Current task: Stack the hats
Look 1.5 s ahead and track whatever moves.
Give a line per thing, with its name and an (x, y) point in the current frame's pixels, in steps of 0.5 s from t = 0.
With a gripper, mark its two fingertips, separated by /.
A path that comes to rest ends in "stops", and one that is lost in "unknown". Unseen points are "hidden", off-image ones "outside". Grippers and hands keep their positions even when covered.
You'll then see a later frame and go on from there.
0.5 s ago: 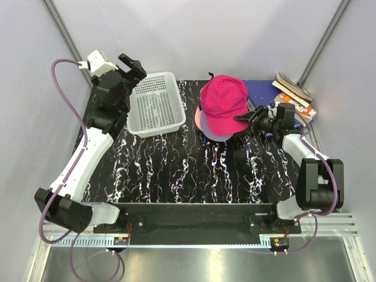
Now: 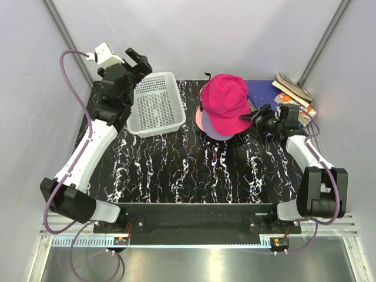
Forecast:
robot's left gripper: (125, 69)/(144, 57) (131, 71)/(150, 61) (120, 95)/(140, 86) (107, 130)/(128, 121)
robot's right gripper: (241, 117)/(245, 129) (252, 112)/(260, 123) (274, 108)/(286, 117) (277, 120)/(290, 128)

